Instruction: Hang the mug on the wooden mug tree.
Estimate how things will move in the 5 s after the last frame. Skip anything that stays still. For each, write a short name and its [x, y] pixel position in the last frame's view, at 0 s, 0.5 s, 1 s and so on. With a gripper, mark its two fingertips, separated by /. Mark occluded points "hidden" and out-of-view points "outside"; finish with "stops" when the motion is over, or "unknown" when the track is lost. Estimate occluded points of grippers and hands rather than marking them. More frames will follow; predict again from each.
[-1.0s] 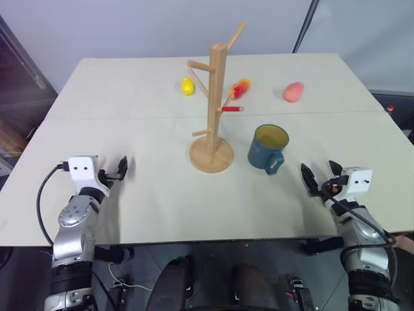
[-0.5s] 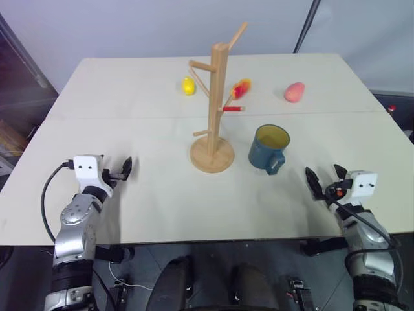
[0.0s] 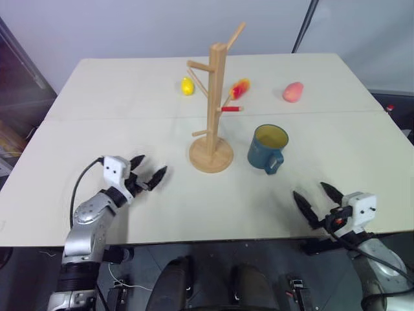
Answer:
blue mug with yellow interior: [268, 148] [268, 148] [269, 148] [272, 148] [274, 148] [274, 148] [274, 148] [273, 156] [249, 178] [241, 139] [232, 128]
left gripper: [145, 155]/[167, 166] [193, 179]/[206, 207] [199, 182]/[212, 211] [202, 179]/[215, 209] [205, 176]/[218, 206] [206, 175]/[219, 206] [205, 174]/[218, 205] [204, 175]/[218, 206] [200, 174]/[213, 203] [189, 160]/[204, 187] [182, 151]/[199, 177]
right gripper: [292, 190]/[320, 182] [249, 187]/[267, 172] [258, 171]/[261, 170] [273, 167]/[276, 165] [279, 170]/[287, 167] [278, 169]/[301, 166] [283, 163]/[306, 160] [287, 162]/[296, 161] [266, 163]/[269, 158] [257, 119]/[260, 114] [246, 106]/[248, 102]

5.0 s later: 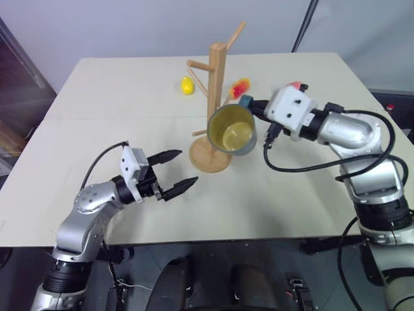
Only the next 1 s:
blue mug with yellow interior: [232, 128] [221, 133] [230, 133]
left gripper: [182, 151]/[199, 177] [184, 134]/[201, 161] [175, 130]/[195, 153]
right gripper: [246, 106]/[248, 102] [228, 114]/[234, 100] [269, 117]/[287, 97]

